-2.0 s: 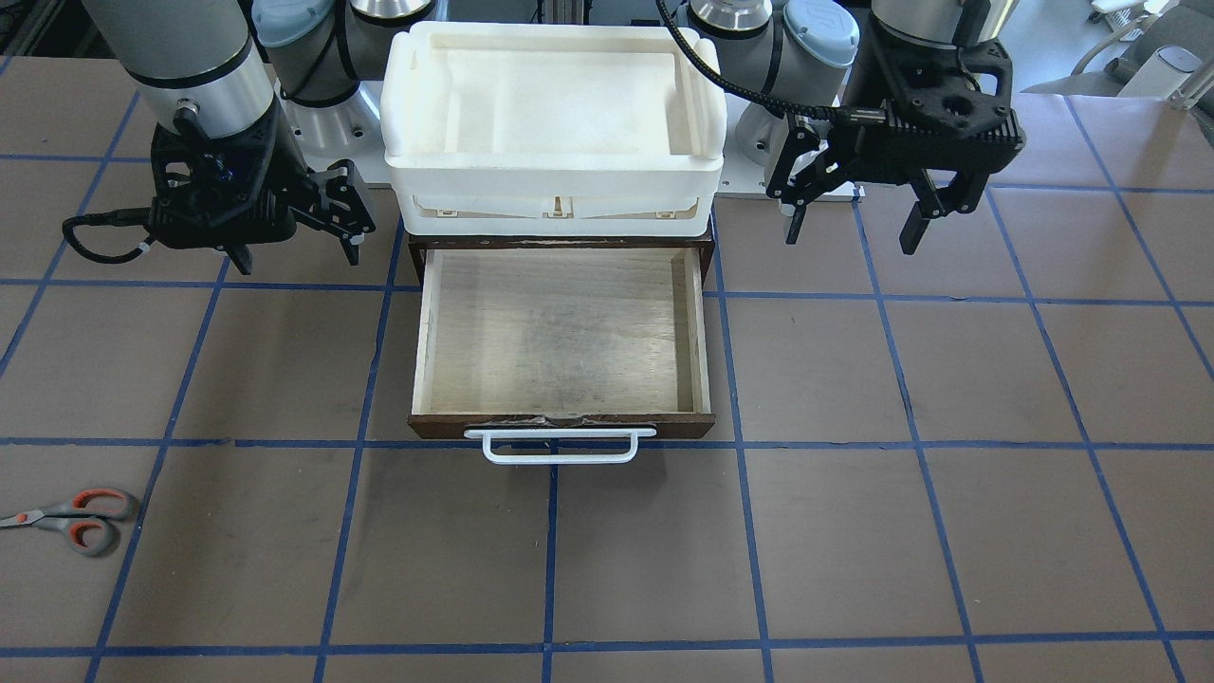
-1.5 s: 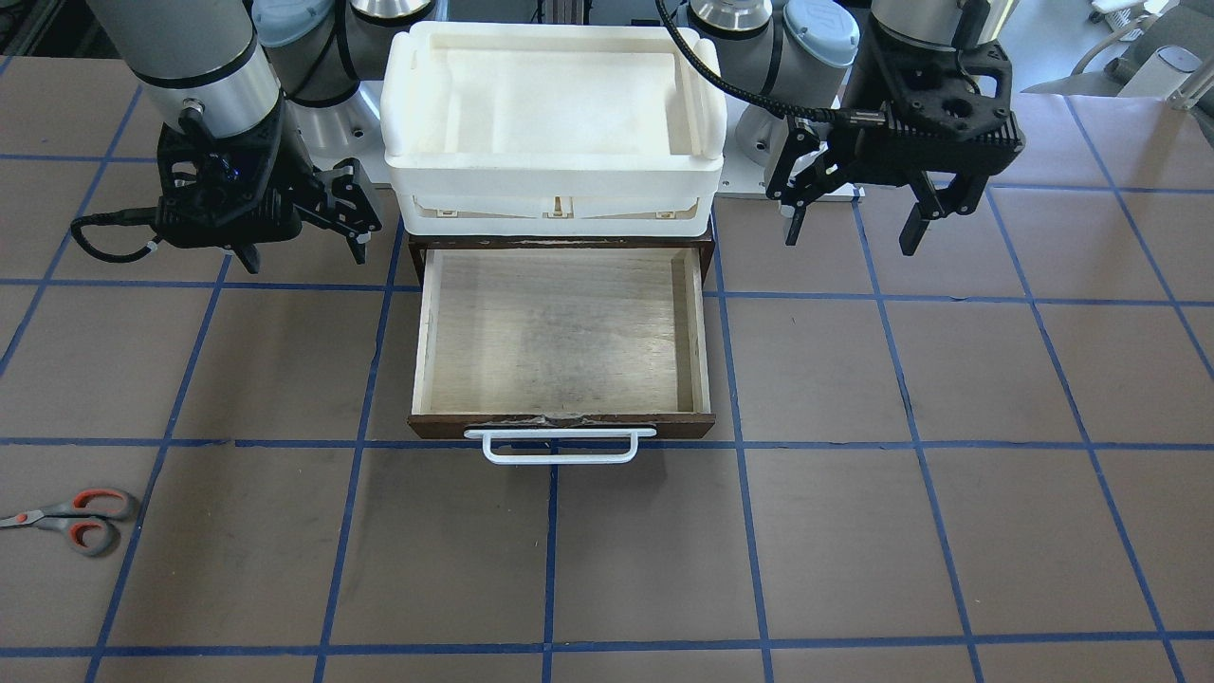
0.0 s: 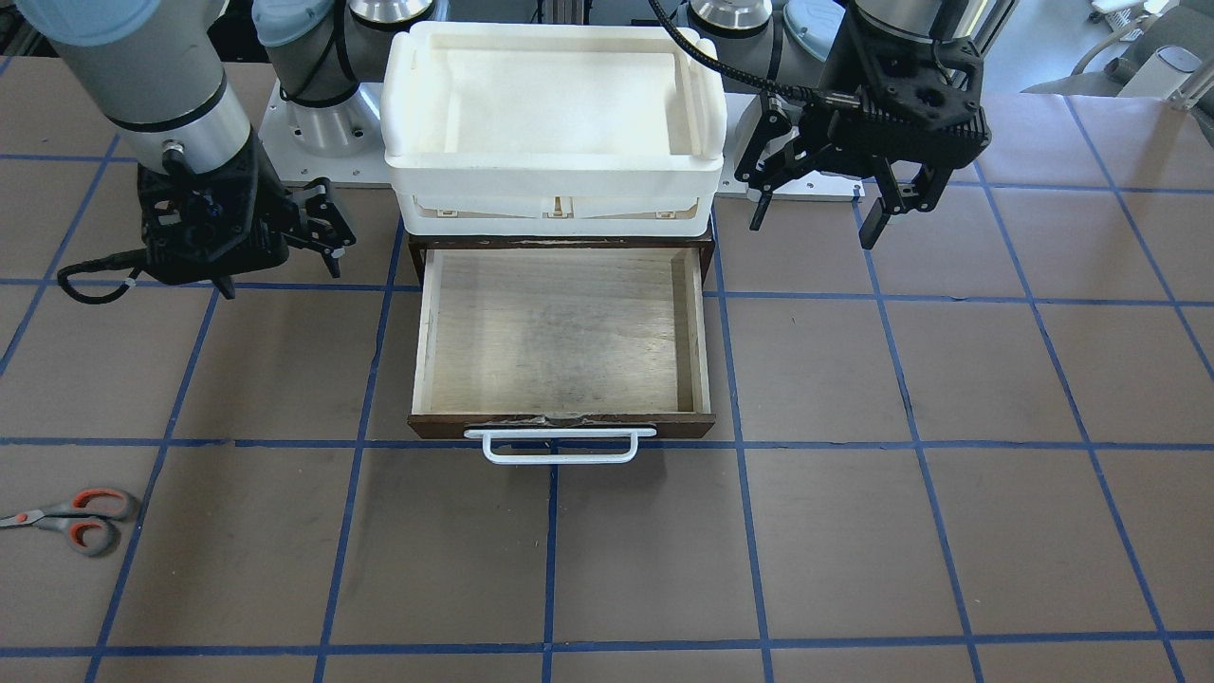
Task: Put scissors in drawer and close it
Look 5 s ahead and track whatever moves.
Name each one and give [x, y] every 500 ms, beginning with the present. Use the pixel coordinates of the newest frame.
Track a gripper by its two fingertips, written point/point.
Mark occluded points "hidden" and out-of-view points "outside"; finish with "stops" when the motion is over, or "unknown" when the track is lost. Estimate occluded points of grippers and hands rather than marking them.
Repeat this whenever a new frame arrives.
orange-handled scissors: [51, 520] [51, 520] [51, 520] [51, 520] [51, 520] [51, 520] [51, 520] [51, 520] [49, 515] [42, 504] [36, 493]
robot's left gripper: [858, 240]/[755, 226] [849, 241]/[749, 226] [859, 242]/[758, 230] [863, 251]/[765, 240] [869, 254]/[771, 245] [877, 245]/[779, 240] [901, 242]/[805, 241] [897, 247]/[803, 248] [909, 236]/[813, 241] [920, 211]/[820, 215] [910, 211]/[811, 212]
robot's right gripper: [340, 268]/[250, 291] [244, 279]/[163, 332] [163, 330]/[104, 398] [114, 382]/[81, 456] [94, 414]/[75, 485] [98, 427]/[87, 496] [105, 437]/[98, 504] [105, 439]/[97, 504] [110, 442]/[102, 505] [110, 461]/[108, 489] [92, 459]/[89, 485]

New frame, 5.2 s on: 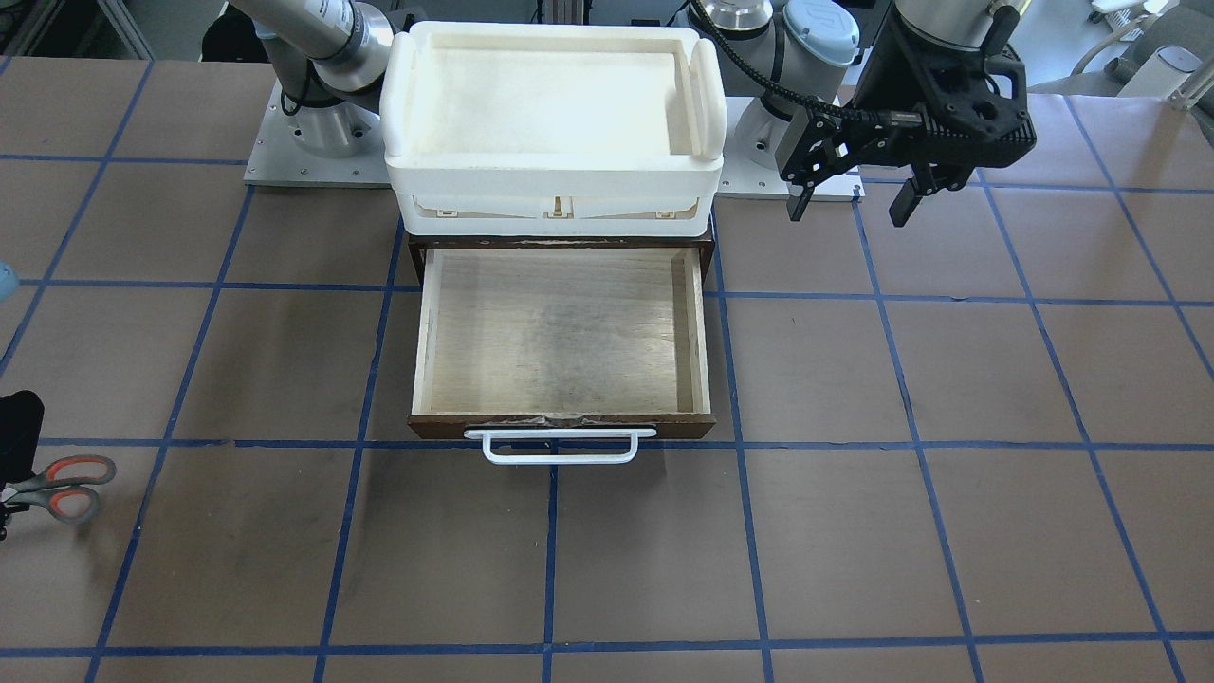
orange-handled scissors: [34, 490] [76, 448] [215, 413] [363, 378] [488, 353] [516, 361] [545, 369] [559, 375] stops
robot's left gripper: [895, 212]/[798, 211] [876, 210]/[783, 209] [873, 210]/[781, 210] [886, 202]/[791, 203] [912, 197]/[814, 203] [914, 196]/[816, 202] [915, 184]/[817, 190] [912, 191]/[815, 197] [893, 196]/[797, 199] [856, 259]/[764, 258] [771, 360]/[680, 360]
robot's right gripper: [85, 455]/[82, 482] [114, 427]/[111, 457] [222, 385]/[217, 416] [384, 348]/[380, 378] [509, 321]/[505, 349] [568, 318]/[565, 344] [573, 324]/[571, 350] [567, 313]/[561, 362] [511, 295]/[472, 362] [413, 292]/[332, 333] [352, 274]/[264, 292]

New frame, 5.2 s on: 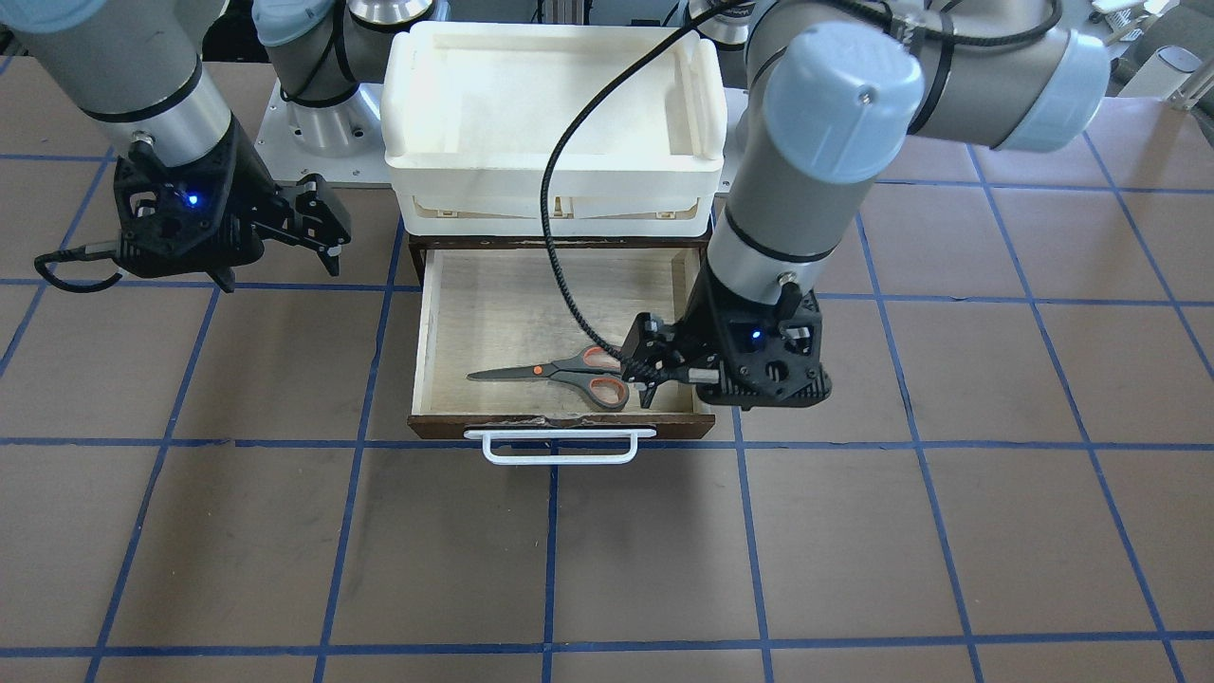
orange-handled scissors: [558, 376] [558, 376] [558, 376] [558, 376] [558, 376] [558, 376] [558, 376] [558, 366] [558, 346] [558, 325] hidden
wooden drawer with white handle: [561, 345] [561, 345] [561, 345] [561, 345] [561, 345] [561, 345] [561, 345] [561, 338] [561, 322] [561, 305] [561, 289]
robot's left gripper: [741, 390]/[651, 390] [679, 466]/[594, 472] [661, 500]/[580, 508] [646, 509]/[569, 515] [616, 492]/[542, 500] [603, 468]/[532, 475] [603, 467]/[534, 474] [599, 449]/[529, 455] [592, 431]/[521, 437] [599, 405]/[529, 410] [612, 362]/[543, 366]
robot's right gripper: [346, 268]/[256, 283] [342, 251]/[251, 260] [345, 245]/[254, 255] [374, 235]/[282, 246] [374, 222]/[281, 234] [362, 225]/[267, 236] [358, 230]/[263, 240] [346, 233]/[250, 242] stops

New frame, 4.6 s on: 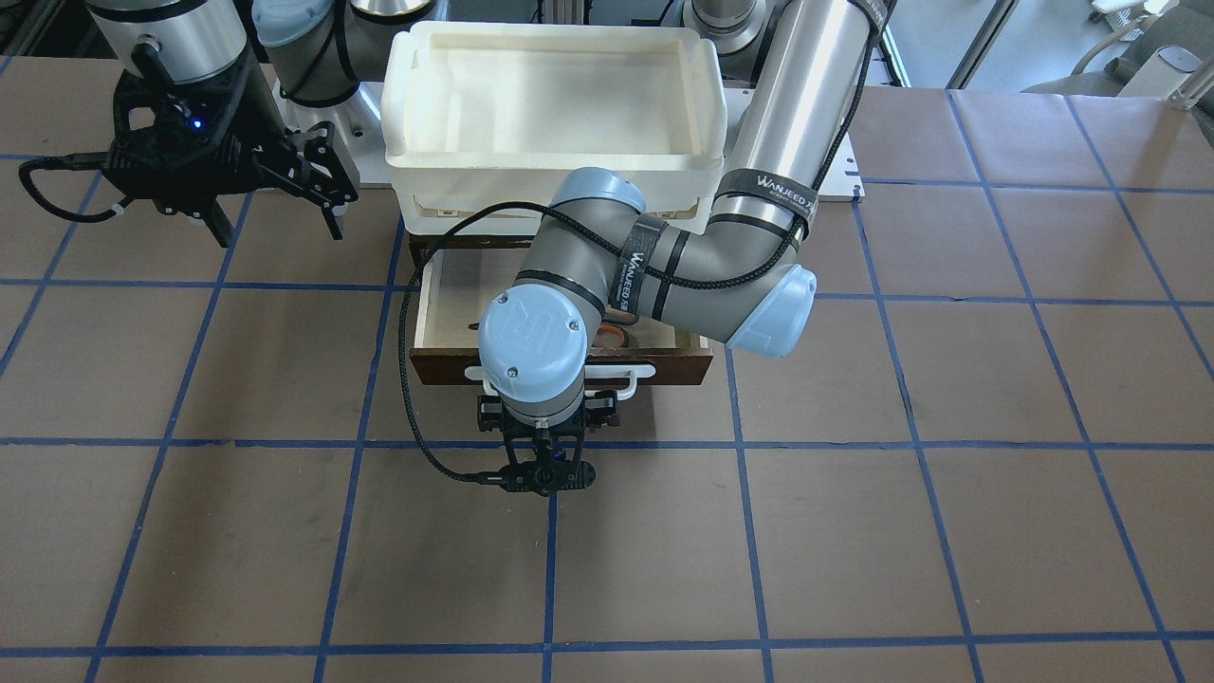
wooden drawer with white handle: [561, 302] [561, 285] [561, 269] stops
robot's left gripper: [602, 397]/[532, 401] [614, 350]/[545, 354] [624, 289]/[556, 291] [628, 277]/[559, 280] [621, 273]/[544, 275] [612, 229]/[524, 228] [656, 185]/[565, 184] [772, 188]/[675, 182] [831, 208]/[732, 200] [859, 243]/[760, 240] [848, 238]/[751, 236]

